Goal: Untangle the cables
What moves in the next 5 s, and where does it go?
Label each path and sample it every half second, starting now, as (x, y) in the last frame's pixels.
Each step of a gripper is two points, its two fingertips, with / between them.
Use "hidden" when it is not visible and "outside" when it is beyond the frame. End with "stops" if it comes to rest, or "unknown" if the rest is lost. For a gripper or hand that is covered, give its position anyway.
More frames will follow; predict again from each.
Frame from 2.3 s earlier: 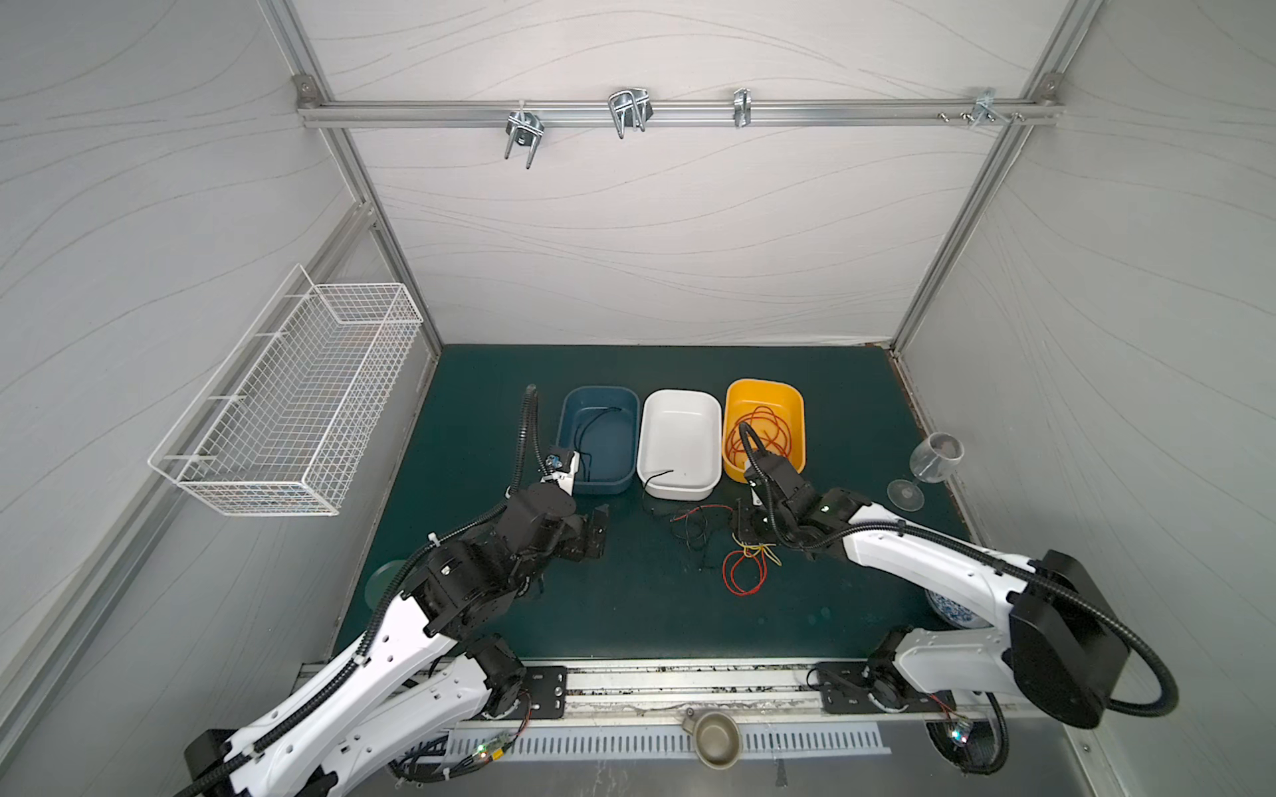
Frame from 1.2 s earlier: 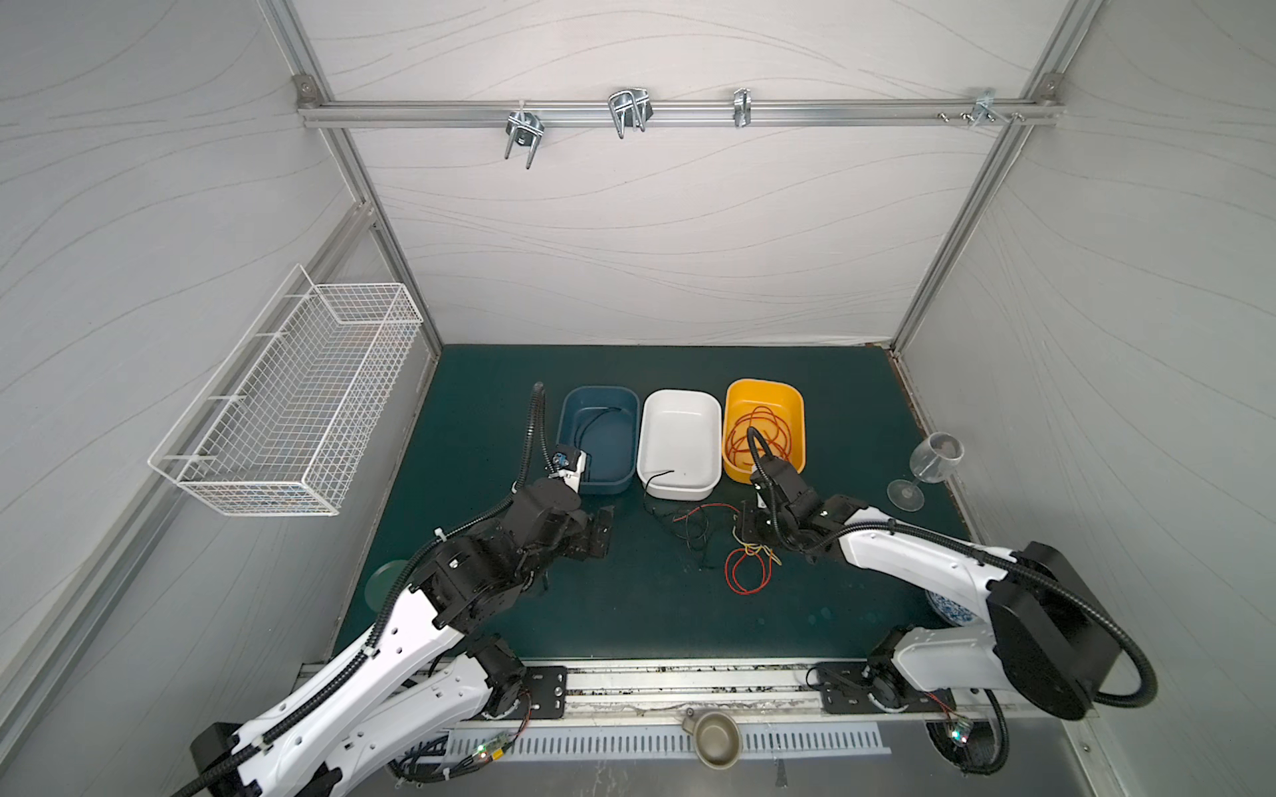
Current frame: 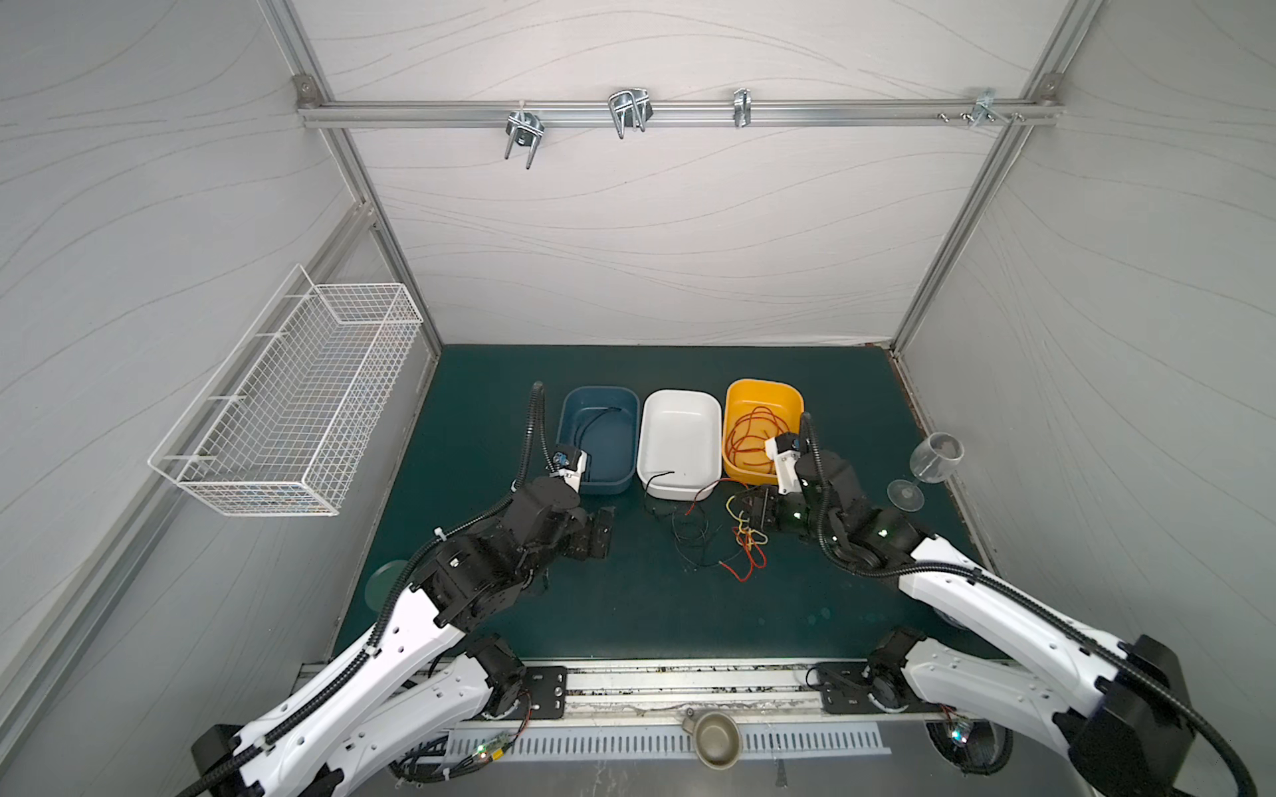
red cable: (740, 538) (696, 548) (692, 542) (695, 547) (698, 540) (684, 532) (658, 530) (624, 530) (566, 532) (583, 544) (628, 541)
yellow cable: (748, 526) (718, 534) (710, 522) (715, 520) (736, 526) (750, 534) (754, 542) (758, 556) (759, 566) (770, 539) (774, 528)
yellow cable: (744, 518) (718, 524) (712, 514) (720, 511) (743, 515) (760, 524) (763, 531) (770, 545) (775, 553) (778, 527) (774, 518)
black cable: (696, 538) (688, 550) (690, 554) (695, 559) (703, 566) (710, 572) (715, 576) (721, 585) (723, 598) (731, 582) (733, 568)
left gripper: (614, 512)/(610, 534) (624, 518)/(620, 542) (662, 542)/(656, 564) (672, 535)/(669, 549) (648, 537)/(645, 548) (602, 534)/(598, 544) (557, 518)/(551, 532) (521, 505)/(516, 520) (488, 483)/(483, 494) (518, 479)/(514, 489) (574, 445)/(570, 454)
right gripper: (754, 502)/(754, 510) (730, 502)/(730, 510) (718, 486)/(718, 494) (728, 489)/(728, 497) (751, 489)/(751, 497) (776, 494)/(776, 502) (787, 512)/(787, 520) (797, 526)/(797, 534) (800, 530)/(800, 538) (794, 501)/(794, 509) (785, 489)/(785, 497)

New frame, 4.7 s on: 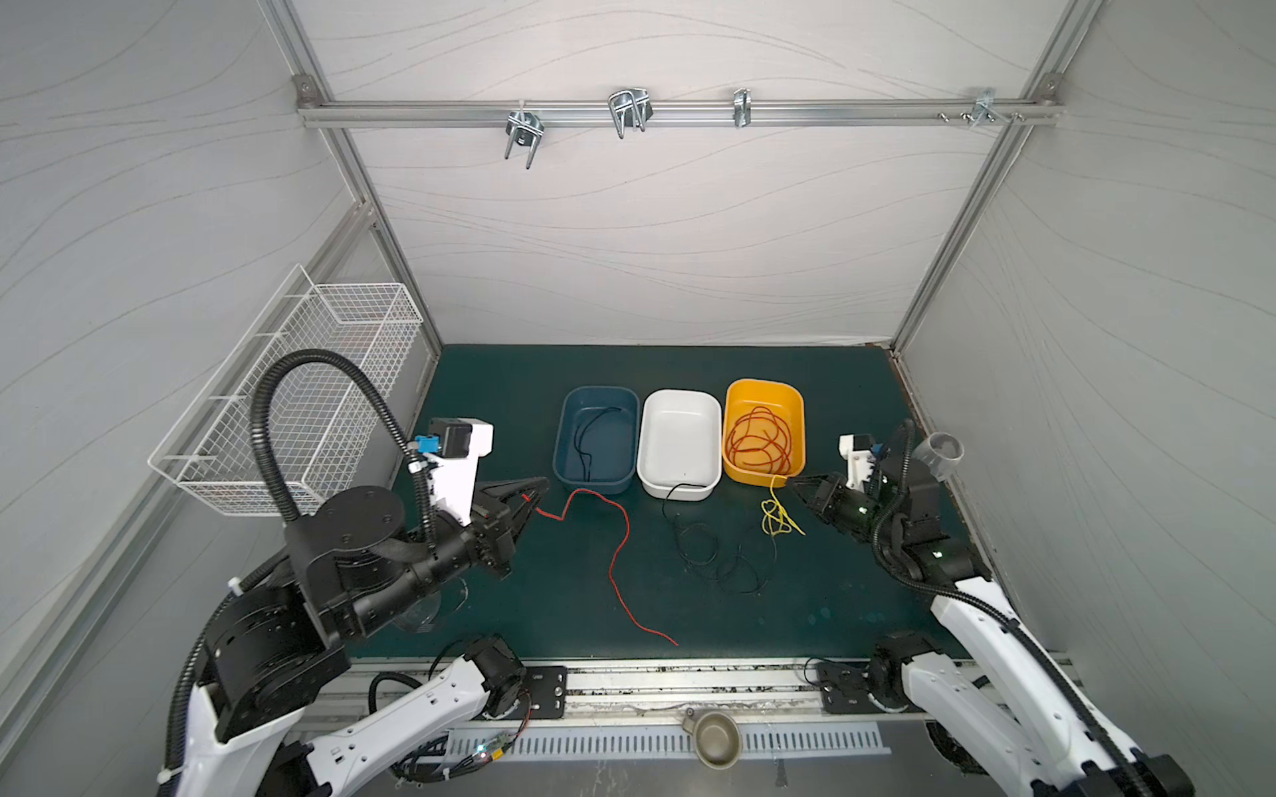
red cable: (610, 552) (640, 534) (678, 458) (724, 419) (759, 381) (770, 351) (770, 360) (773, 393) (772, 420) (765, 427) (764, 430)
yellow cable: (778, 518) (772, 534) (774, 559) (776, 569) (777, 574) (774, 579) (768, 583) (769, 584) (768, 585) (766, 591) (764, 595)
yellow cable: (778, 508) (772, 524) (774, 550) (776, 560) (777, 565) (774, 569) (766, 574) (767, 574) (766, 575) (764, 581) (761, 585)
left gripper: (546, 482)/(542, 492) (592, 420)/(588, 428) (647, 339)/(643, 347) (707, 281)/(703, 289) (748, 232)/(744, 240) (761, 206)/(757, 216) (765, 231)/(761, 241) (760, 310)/(757, 318) (752, 372)/(750, 380) (756, 401)/(749, 406) (768, 422)/(760, 426)
right gripper: (790, 480)/(790, 488) (782, 494)/(782, 502) (782, 522)/(782, 530) (784, 532)/(784, 540) (784, 538)/(784, 546) (778, 543)/(778, 551) (770, 550)/(770, 557) (770, 550)/(770, 558) (768, 551)/(768, 559) (764, 555)/(764, 563) (761, 559)/(761, 567)

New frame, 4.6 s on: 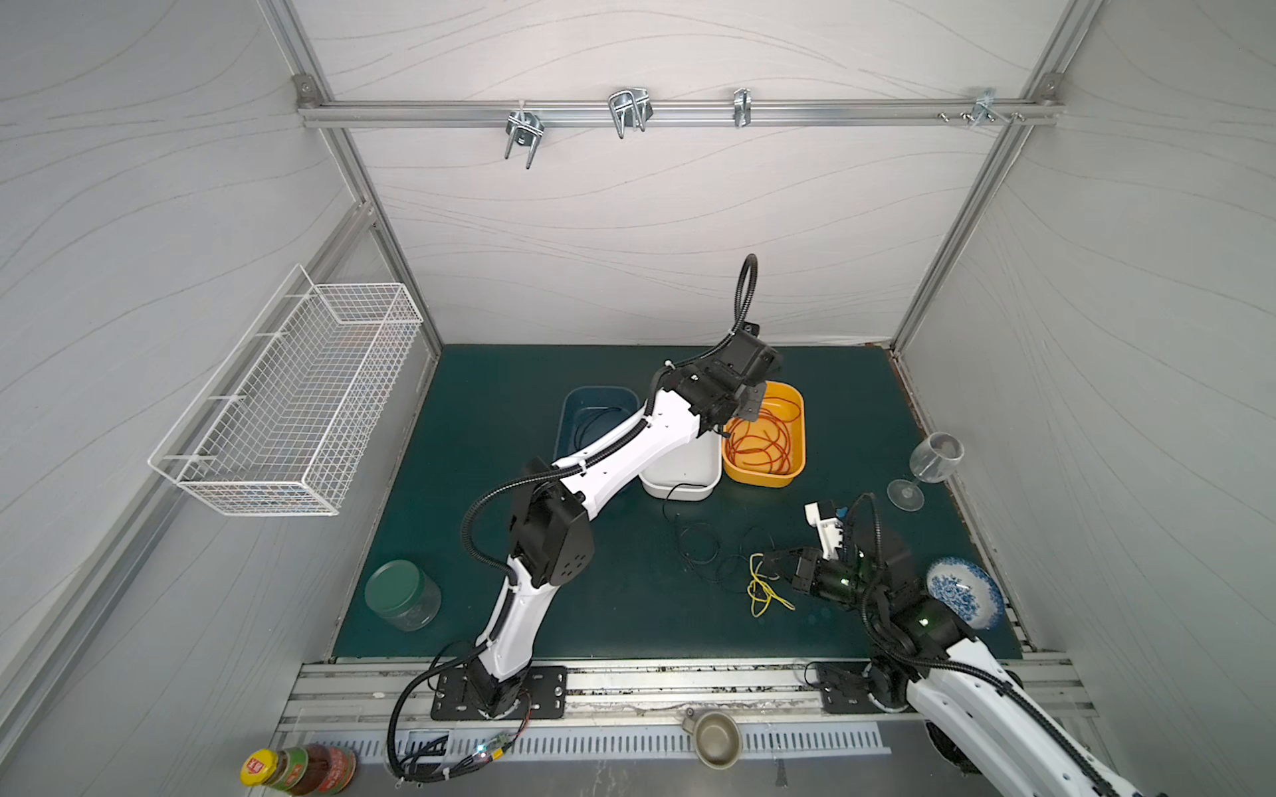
yellow cable: (766, 592) (763, 596) (762, 598) (762, 598) (762, 599) (757, 581) (754, 569) stops
yellow cable: (764, 582) (760, 586) (758, 588) (758, 588) (758, 589) (753, 572) (750, 558) (748, 551) (747, 550) (746, 551) (746, 565)
left gripper: (758, 406)/(750, 410) (770, 426)/(762, 430) (775, 441)/(765, 443) (768, 446)/(754, 446) (771, 423)/(752, 423) (731, 444)/(721, 459) (719, 496)/(714, 517) (725, 546)/(721, 566) (733, 564)/(729, 582) stops
right gripper: (764, 556)/(764, 564) (760, 560)/(760, 568) (758, 562)/(758, 570) (758, 562)/(758, 570) (758, 564)/(758, 572) (756, 546)/(756, 554) (754, 531)/(754, 539) stops

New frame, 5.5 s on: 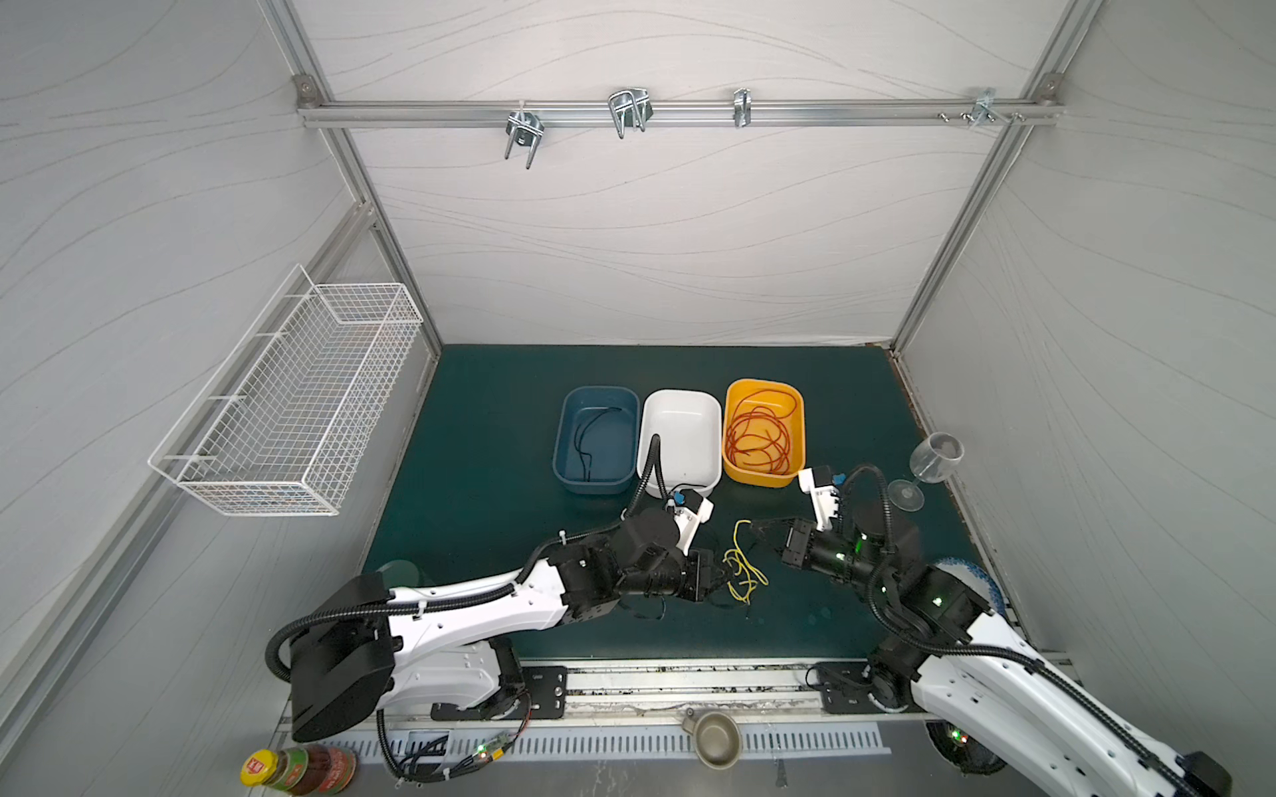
yellow cable: (744, 568) (716, 552) (698, 536) (696, 533) (693, 529) (690, 526) (691, 523) (689, 519) (672, 493) (656, 459) (674, 424)
yellow cable: (742, 576) (716, 570) (706, 556) (704, 553) (701, 548) (700, 542) (701, 538) (698, 540) (705, 552) (731, 552) (752, 550)
black cable: (732, 578) (732, 580) (714, 578) (707, 579) (700, 580) (694, 580) (692, 580) (687, 582) (682, 587) (685, 591) (696, 592)
left gripper: (724, 574)/(722, 580) (700, 566)/(698, 572) (688, 550)/(686, 556) (688, 549)/(686, 555) (687, 547)/(685, 553) (684, 541)/(682, 547) (684, 538)/(682, 544) (681, 534)/(679, 540) (670, 510)/(668, 516) (658, 477)/(656, 483) (674, 432)/(672, 438)
right gripper: (752, 520)/(754, 540) (754, 512)/(758, 528) (734, 560)/(734, 574) (714, 557)/(715, 572) (701, 551)/(702, 567) (710, 537)/(708, 555) (697, 538)/(695, 553) (690, 538)/(688, 547) (710, 544)/(708, 551) (743, 545)/(741, 551) (762, 544)/(760, 550)

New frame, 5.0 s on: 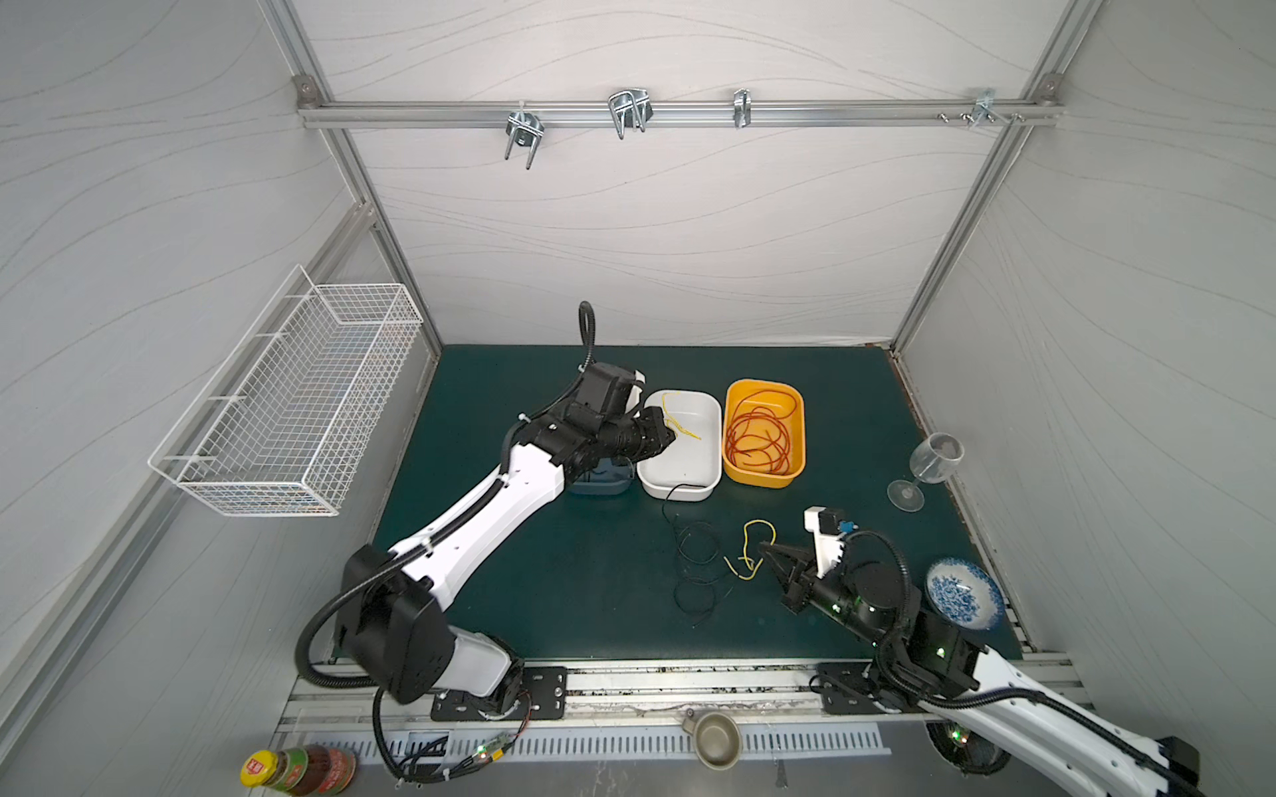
yellow cable: (674, 424) (681, 443) (677, 451) stops
yellow cable: (752, 550) (750, 547) (746, 549) (746, 540) (741, 534) (734, 530) (732, 528) (738, 526) (746, 546) (737, 533) (718, 510)
black cable: (696, 592) (714, 593) (719, 597) (720, 595) (720, 597) (720, 600) (718, 602) (712, 600) (668, 578) (619, 563) (580, 552)
left gripper: (674, 432)/(672, 438) (682, 436)/(679, 442) (689, 424)/(686, 438) (696, 484)/(693, 502) (709, 529)/(704, 548) (724, 565)/(717, 585) (728, 580)/(724, 590) (712, 580)/(708, 588) (676, 570)/(672, 578) (624, 555)/(620, 563) (582, 544)/(578, 552)
right gripper: (762, 544)/(760, 550) (760, 541)/(758, 547) (756, 542)/(754, 548) (756, 532)/(754, 538) (751, 526)/(749, 532) (746, 522)/(744, 528) (744, 520)/(742, 526) (750, 518)/(748, 524) (756, 538)/(754, 544) (748, 524)/(747, 530) (727, 496)/(727, 502)

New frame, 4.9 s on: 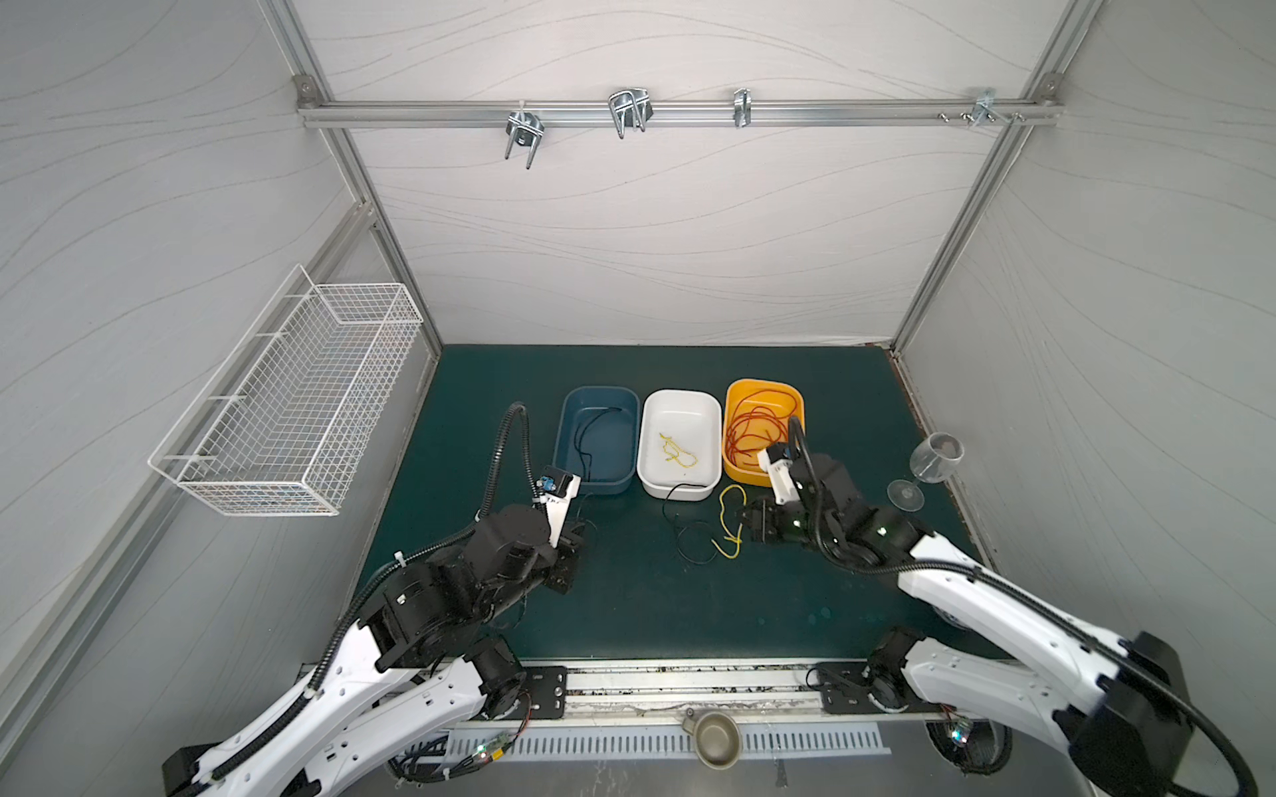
yellow cable: (730, 522) (695, 472) (674, 436) stops
black cable: (580, 552) (580, 552) (580, 552) (580, 552) (581, 552) (584, 550) (587, 545) (590, 539) (598, 528) (607, 489) (608, 448)
left gripper: (582, 544)/(578, 552) (582, 544)/(578, 552) (582, 544)/(578, 552) (583, 544)/(579, 552) (585, 543)/(581, 551) (588, 540)/(584, 548) (591, 536)/(587, 544) (594, 531)/(590, 539) (600, 522)/(596, 530) (608, 479)/(604, 487) (610, 430)/(606, 438)
right gripper: (742, 512)/(742, 518) (700, 457)/(701, 463) (676, 422)/(678, 428) (676, 428)/(678, 435) (676, 414)/(680, 427) (716, 384)/(720, 407) (758, 425)/(766, 458) (798, 483)/(810, 524) (823, 519)/(839, 565) stops

